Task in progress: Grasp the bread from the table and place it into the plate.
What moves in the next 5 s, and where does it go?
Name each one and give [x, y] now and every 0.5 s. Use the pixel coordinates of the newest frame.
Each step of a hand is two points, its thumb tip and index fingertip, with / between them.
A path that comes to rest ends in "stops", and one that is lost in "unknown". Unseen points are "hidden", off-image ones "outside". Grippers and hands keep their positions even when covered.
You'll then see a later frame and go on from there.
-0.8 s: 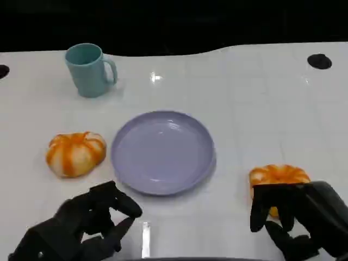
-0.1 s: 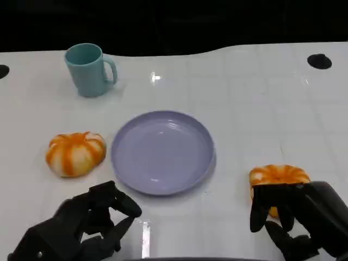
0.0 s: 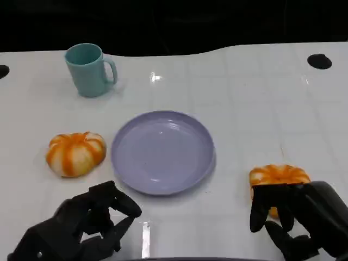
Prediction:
orange striped bread bun: [280, 191] [280, 191] [280, 191] [280, 191] [279, 191] [274, 181] [271, 161] [243, 145] [198, 137] [175, 141] [168, 148]
right robot hand: [267, 223]/[254, 229] [267, 217]/[245, 211] [286, 222]/[253, 166] [282, 220]/[255, 169] [278, 217]/[257, 171] [267, 203]/[252, 168] [262, 183]/[251, 155] [234, 168]/[226, 142] [190, 161]/[182, 136] [171, 163]/[155, 131] [177, 169]/[156, 130]

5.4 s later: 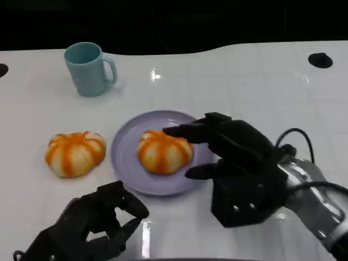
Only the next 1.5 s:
right robot hand: [186, 174]/[164, 130] [216, 194]/[192, 155] [242, 212]/[223, 199] [263, 226]/[248, 235]

